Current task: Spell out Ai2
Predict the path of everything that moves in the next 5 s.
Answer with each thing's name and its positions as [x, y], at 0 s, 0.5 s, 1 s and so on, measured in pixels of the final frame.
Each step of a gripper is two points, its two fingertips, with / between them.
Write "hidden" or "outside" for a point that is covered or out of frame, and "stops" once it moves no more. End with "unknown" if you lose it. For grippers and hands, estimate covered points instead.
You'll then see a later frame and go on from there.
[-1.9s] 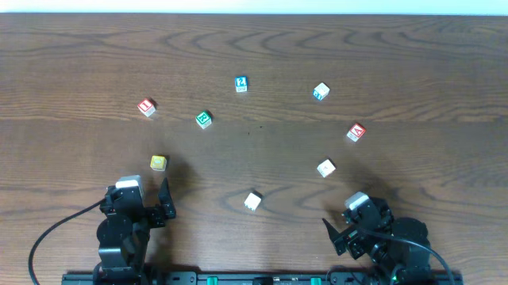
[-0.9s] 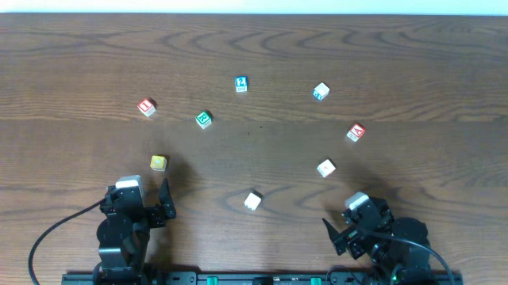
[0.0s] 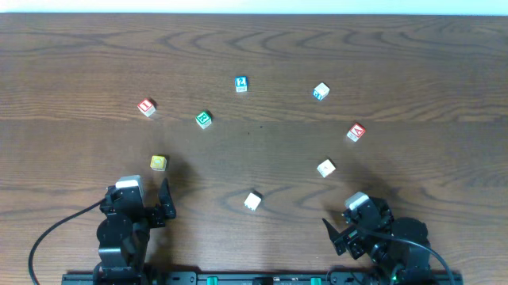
robot's left gripper: [126, 185]/[165, 181] [126, 185]/[165, 181] [131, 166]/[171, 167] [123, 114]/[166, 114] [120, 65]/[160, 61] [120, 69]/[153, 56] [127, 102]/[156, 84] [134, 120]/[161, 101] [139, 118]/[160, 102] [143, 113]/[154, 105] [145, 112]/[153, 106]

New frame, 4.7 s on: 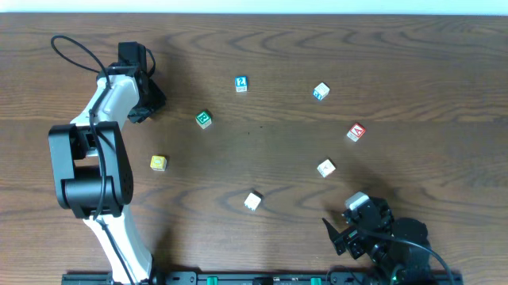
robot's left gripper: [144, 113]/[154, 105] [145, 112]/[152, 106] [150, 113]/[157, 108] [177, 98]/[187, 95] [240, 104]/[250, 104] [253, 118]/[262, 120] [256, 124]/[265, 125] [256, 125]/[265, 126] [255, 126]/[268, 128] [255, 126]/[272, 128] [256, 123]/[273, 126]

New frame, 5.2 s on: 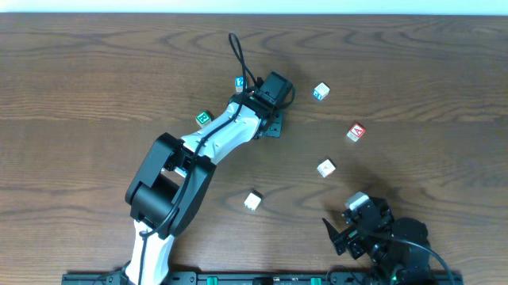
robot's left gripper: [255, 122]/[273, 125] [257, 90]/[280, 95] [251, 74]/[277, 79] [224, 62]/[250, 61] [230, 81]/[254, 80] [228, 86]/[252, 82] [232, 85]/[247, 82] [233, 90]/[246, 87] [235, 89]/[245, 88] [238, 71]/[248, 70] [260, 101]/[270, 102]

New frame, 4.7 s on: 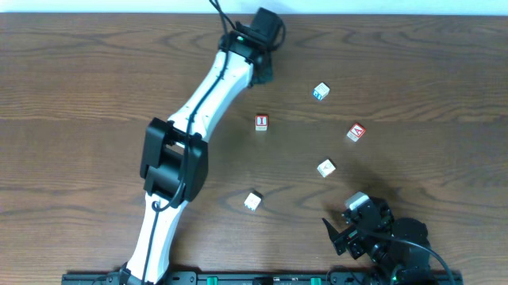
robot's left gripper: [245, 76]/[255, 76] [266, 102]/[276, 103] [262, 104]/[272, 104] [269, 113]/[278, 113] [273, 116]/[282, 115] [271, 120]/[280, 119] stops

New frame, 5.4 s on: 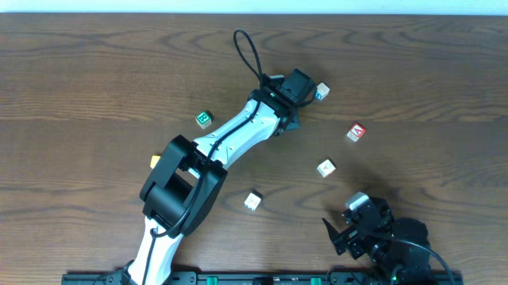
robot's left gripper: [270, 120]/[282, 118] [288, 97]/[288, 97] [268, 93]/[268, 93] [196, 41]/[197, 41] [272, 95]/[272, 95] [288, 105]/[288, 105] [294, 109]/[294, 109] [288, 111]/[289, 111] [291, 107]/[291, 107] [285, 106]/[286, 106] [281, 109]/[282, 109]

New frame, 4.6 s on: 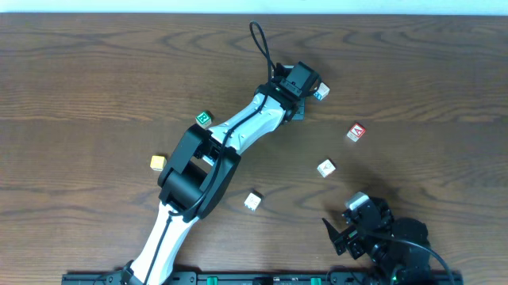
robot's left gripper: [284, 105]/[285, 106] [281, 109]/[282, 109] [284, 105]/[285, 105] [265, 66]/[266, 67] [178, 58]/[179, 58] [93, 161]/[94, 161] [66, 227]/[116, 204] [86, 206]/[131, 184] [110, 199]/[149, 184] [121, 215]/[159, 205] [121, 217]/[159, 206]

